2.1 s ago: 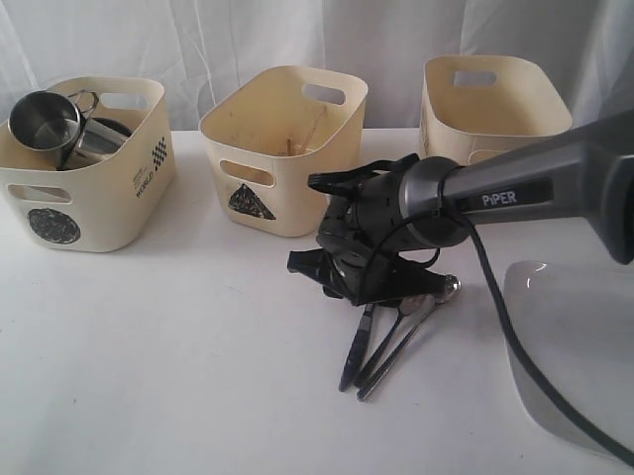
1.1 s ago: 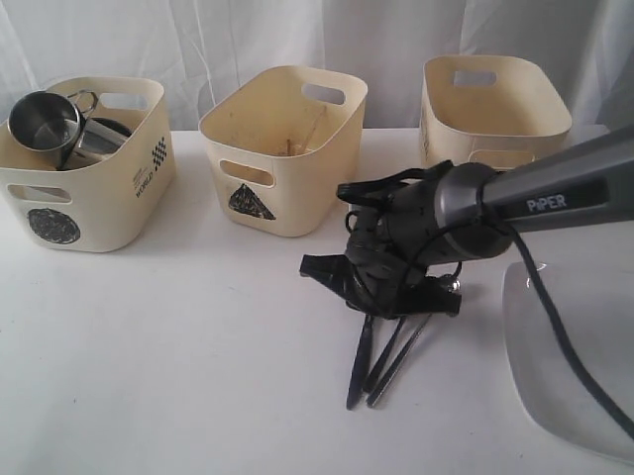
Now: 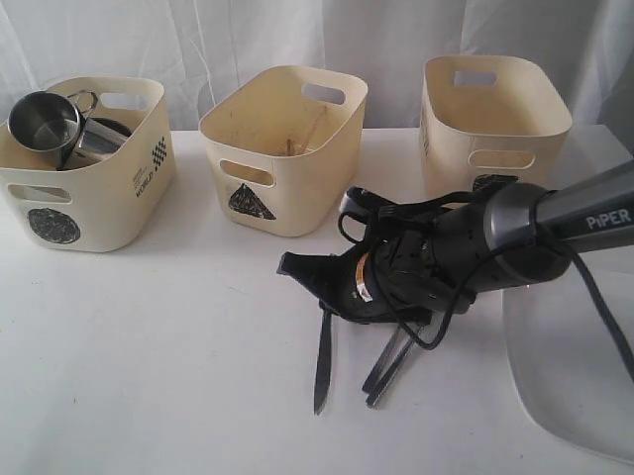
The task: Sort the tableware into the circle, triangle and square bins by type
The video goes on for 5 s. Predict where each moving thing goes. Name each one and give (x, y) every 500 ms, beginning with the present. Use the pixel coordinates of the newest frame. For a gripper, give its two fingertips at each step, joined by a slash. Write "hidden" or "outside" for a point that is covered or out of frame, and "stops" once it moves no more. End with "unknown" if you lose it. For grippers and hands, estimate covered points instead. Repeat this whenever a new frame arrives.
steel table knife: (326, 332) (337, 315) (343, 214) (335, 112) (324, 92) (317, 80) hidden hidden hidden hidden hidden
steel mug: (48, 125) (48, 125) (48, 125) (48, 125) (48, 125) (48, 125) (46, 132) (42, 151) (47, 164) (56, 176) (58, 180)
steel mug: (100, 142) (100, 142) (100, 142) (100, 142) (100, 142) (100, 142) (100, 144) (101, 148) (107, 146) (115, 143) (118, 142)
robot's right gripper: (324, 300)/(332, 303) (334, 280)/(342, 284) (345, 169)/(352, 174) (347, 59)/(353, 66) (329, 45)/(335, 51) (326, 61)/(336, 71) (348, 54)/(370, 68) (367, 238)/(398, 243) (375, 271)/(405, 279) (385, 291)/(414, 299) (390, 310)/(418, 317)

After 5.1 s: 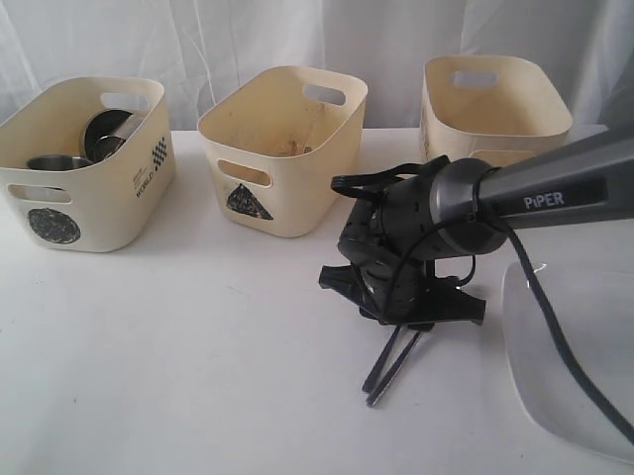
small steel fork: (393, 337) (395, 334) (369, 243) hidden hidden hidden hidden hidden hidden hidden hidden
long steel spoon: (413, 338) (424, 343) (424, 343) (424, 343) (424, 343) (424, 343) (424, 343) (424, 343) (424, 343) (424, 343) (415, 299)
robot's right gripper: (390, 314)/(419, 321) (398, 318)/(402, 318) (368, 217)/(372, 218) (326, 55)/(328, 56) (289, 67)/(307, 77) (364, 100)/(383, 105) (446, 216)/(470, 219) (446, 293)/(485, 308) (429, 319)/(469, 337) (410, 317)/(447, 335) (424, 332)/(432, 336)

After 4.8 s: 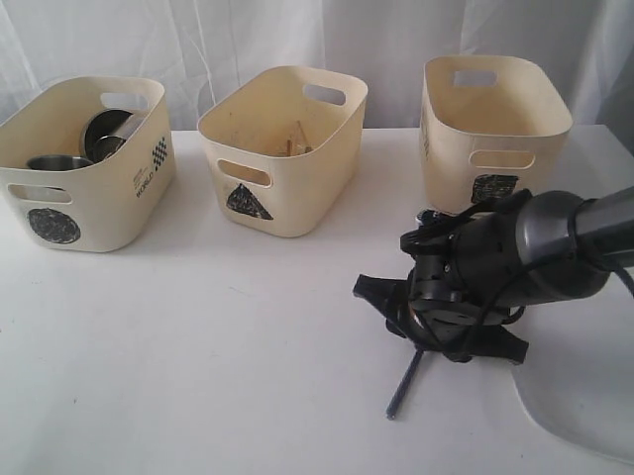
long steel spoon: (424, 343) (401, 233) (365, 120) (307, 95) (289, 168) stops
robot's right gripper: (409, 326)/(446, 342) (414, 304)/(419, 306) (358, 75)/(363, 77) (307, 74)/(312, 76) (302, 60)/(322, 68) (428, 188)/(454, 176) (476, 386)/(511, 345) (522, 432)/(564, 381) (521, 443)/(559, 395) (525, 436)/(562, 391) (538, 423)/(549, 411)

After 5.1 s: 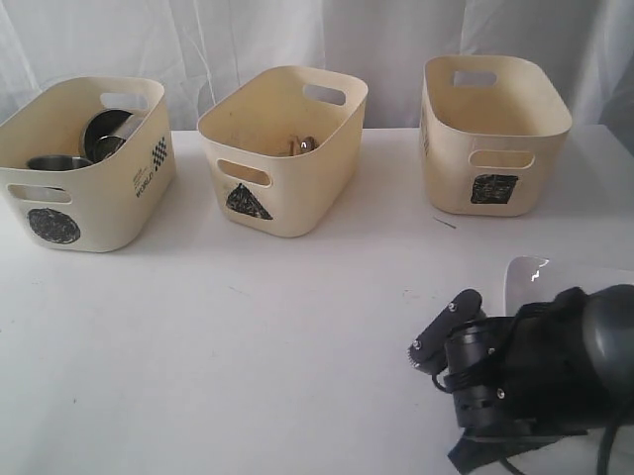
white square plate: (588, 354) (619, 282) (609, 109) (539, 30) (496, 70) (479, 102) (466, 113) stops
robot's right gripper: (532, 414)/(544, 403) (587, 340)/(593, 338) (589, 120)/(595, 117) outside (429, 35)/(433, 33) (419, 61)/(423, 59) (423, 38)/(444, 29) (502, 72)/(503, 72) (597, 179)/(597, 179) (630, 273)/(630, 273) outside

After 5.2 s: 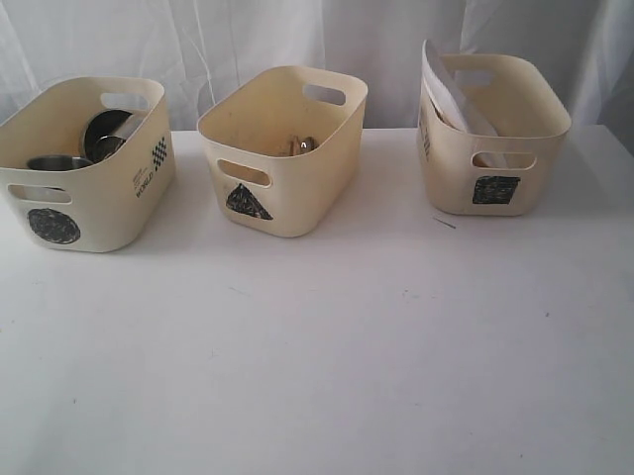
robot's right gripper: outside outside (632, 374)/(632, 374) outside outside stops

